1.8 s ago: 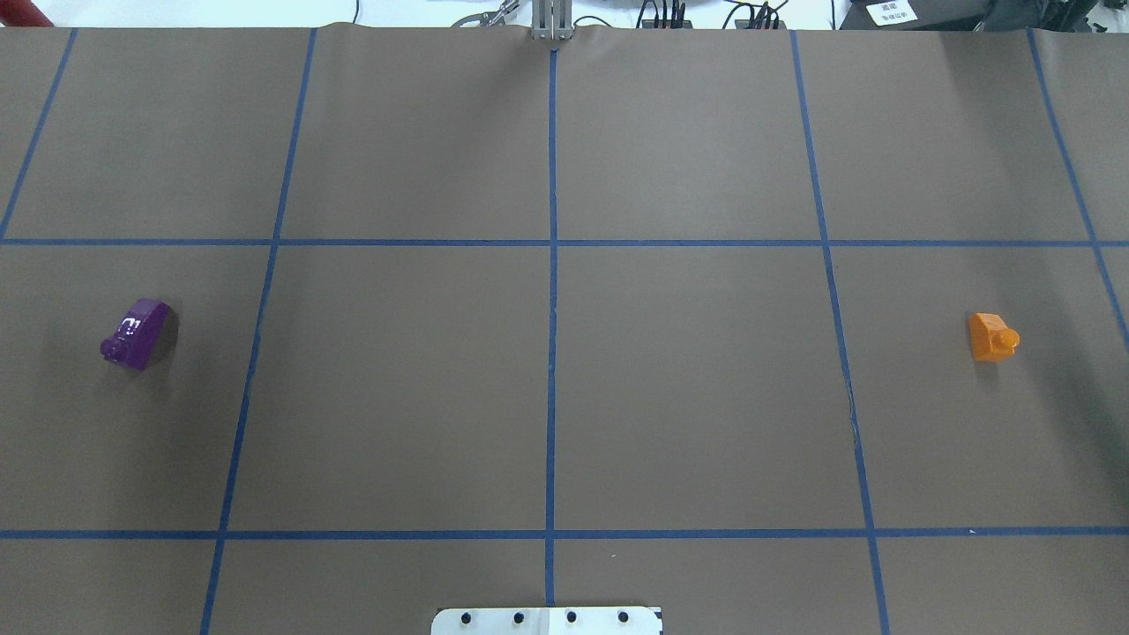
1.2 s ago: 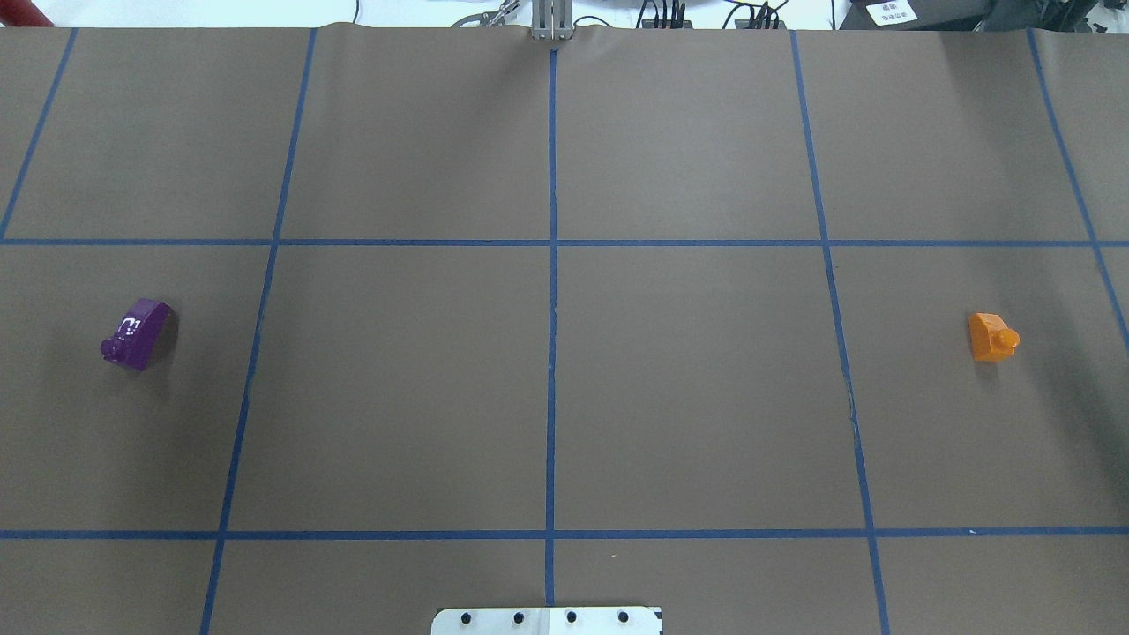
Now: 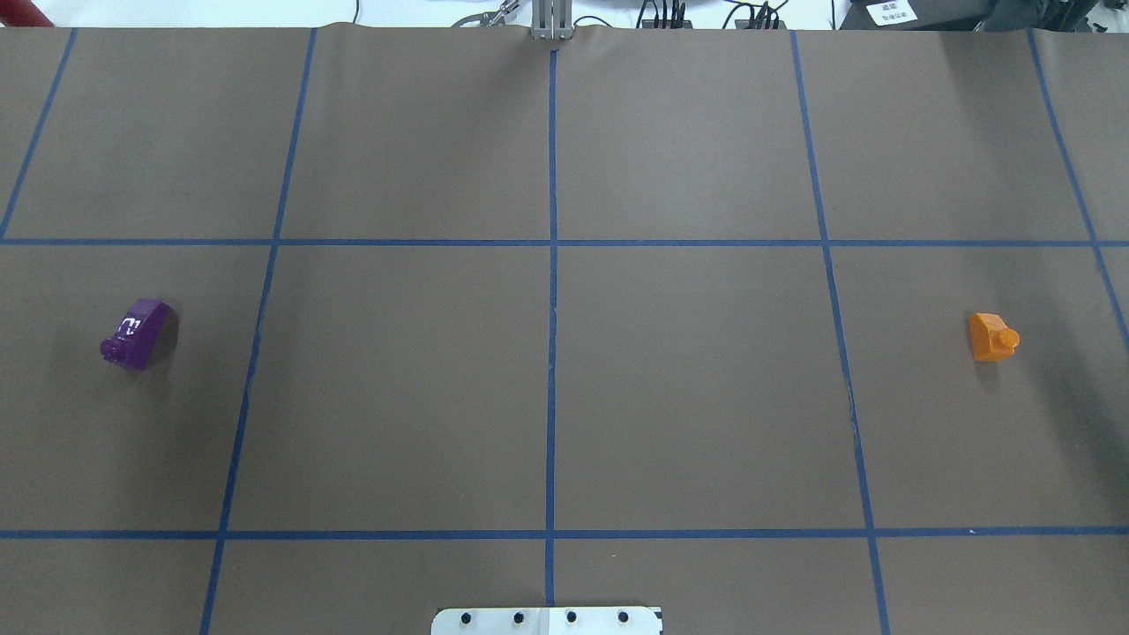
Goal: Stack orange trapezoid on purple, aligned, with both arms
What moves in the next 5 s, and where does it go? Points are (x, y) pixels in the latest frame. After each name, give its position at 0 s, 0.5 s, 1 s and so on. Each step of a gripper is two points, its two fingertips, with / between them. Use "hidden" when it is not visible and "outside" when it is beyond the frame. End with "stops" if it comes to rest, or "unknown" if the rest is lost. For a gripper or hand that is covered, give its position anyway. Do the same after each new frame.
robot's left gripper: outside outside outside outside outside outside outside/(26, 242) (35, 263)/(98, 276) (65, 289)/(128, 304) (73, 303)/(135, 319) (83, 316)/(144, 330)
robot's right gripper: outside outside outside (1117, 246)/outside (1116, 247)/outside (1115, 246)/outside (1114, 245)/outside (1114, 245)/outside (1108, 249)/outside (1095, 256)/outside (1090, 259)/outside

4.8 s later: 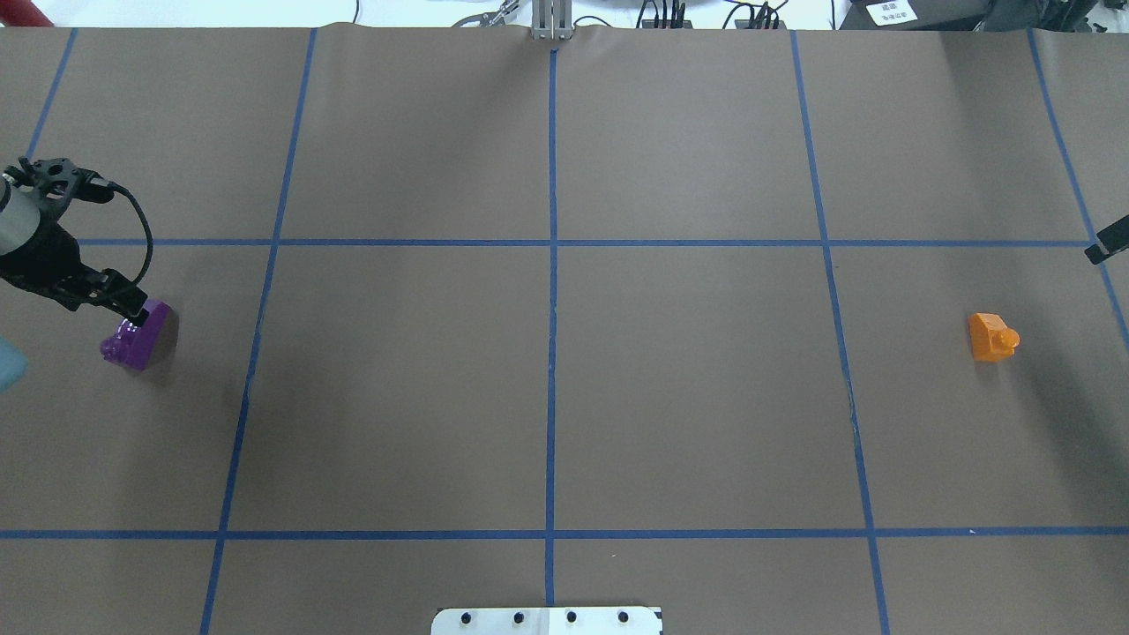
purple trapezoid block: (136, 333) (136, 333) (136, 333) (140, 331) (200, 307) (385, 300) (521, 318) (547, 329) stops
robot's left gripper: (82, 310)/(143, 324) (85, 331)/(145, 344) (97, 349)/(155, 362) (128, 353)/(154, 358) (252, 312)/(274, 314) (428, 333)/(452, 333) (526, 340)/(550, 340) (535, 352)/(559, 351) (536, 356)/(560, 356) (528, 354)/(572, 353) (515, 307)/(581, 303)
robot's right gripper: (1091, 258)/outside (1086, 261)/outside (1085, 263)/outside (1085, 262)/outside (1078, 257)/outside (1073, 259)/(1125, 238) (1071, 259)/(1123, 239) (1071, 259)/(1123, 239) (1071, 259)/(1123, 239) (1065, 262)/(1117, 242) (1020, 268)/(1078, 261)

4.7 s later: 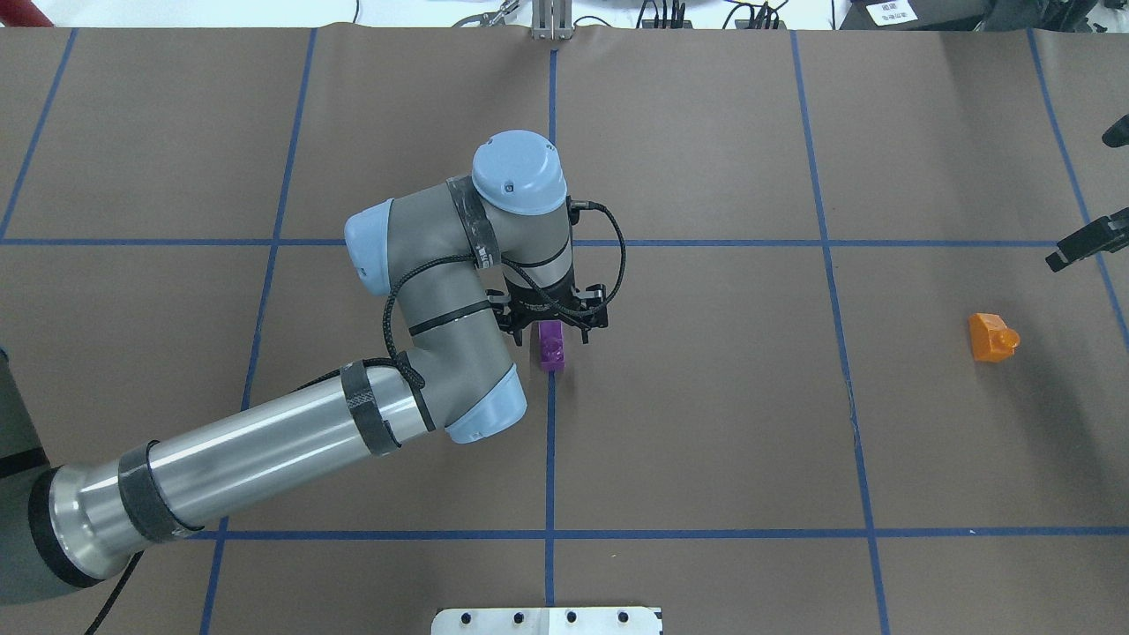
orange trapezoid block: (991, 337) (991, 337) (991, 337) (992, 337) (992, 337) (993, 337) (972, 320) (894, 283) (745, 286) (631, 311) (590, 322)
robot's left gripper: (523, 339)/(578, 337) (511, 296)/(578, 292) (504, 287)/(570, 282) (503, 287)/(569, 282) (503, 287)/(569, 282) (503, 289)/(569, 284) (503, 283)/(569, 278) (463, 245)/(530, 238) (345, 241)/(411, 242) (271, 239)/(337, 244) (258, 242)/(323, 247)
robot's right gripper: (1053, 265)/(1105, 247) (996, 273)/(1057, 272) (967, 295)/(1028, 301) (959, 315)/(1021, 322) (963, 331)/(1024, 337) (967, 336)/(1016, 341) (964, 331)/(987, 333) (876, 283)/(899, 284) (728, 288)/(751, 288) (611, 317)/(635, 315) (566, 329)/(590, 326)

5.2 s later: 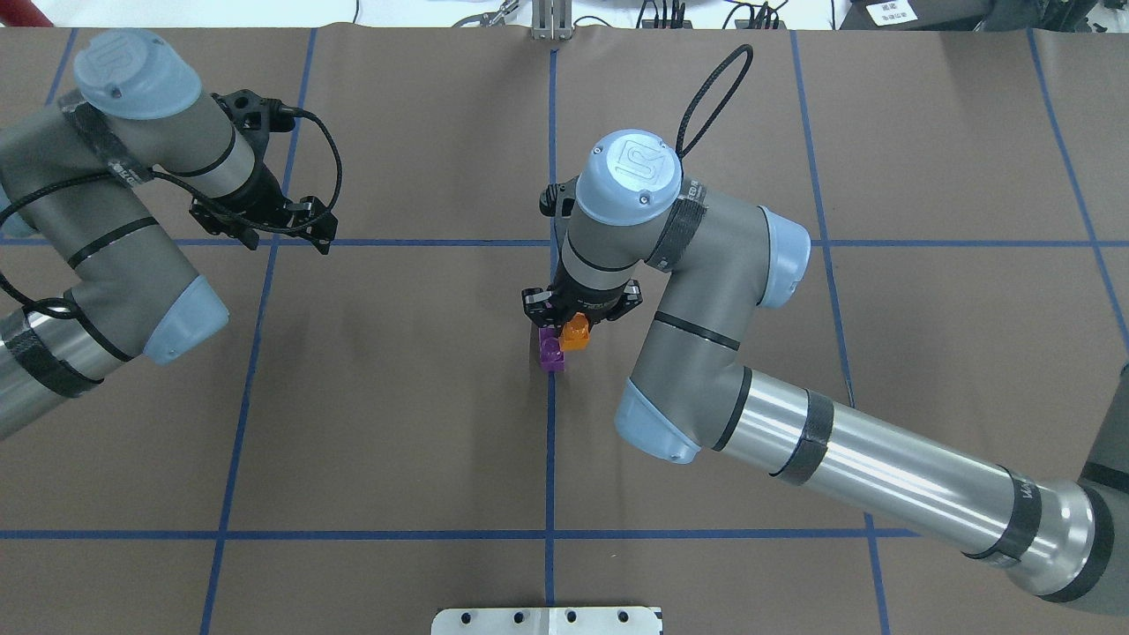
orange trapezoid block: (575, 326) (556, 333) stops
robot's left gripper: (258, 243)/(323, 248) (258, 244)/(324, 249) (259, 245)/(324, 250) (260, 245)/(326, 250) (262, 244)/(328, 249) (265, 242)/(331, 247) (266, 242)/(332, 246) (236, 236)/(303, 242) (93, 208)/(158, 224) outside/(2, 208) outside
robot's right gripper: (555, 332)/(580, 330) (541, 338)/(565, 336) (539, 339)/(563, 337) (541, 341)/(566, 341) (542, 345)/(567, 346) (544, 345)/(569, 346) (528, 334)/(582, 337) (580, 307)/(648, 310) (790, 254)/(856, 249) (1022, 238)/(1089, 225) outside

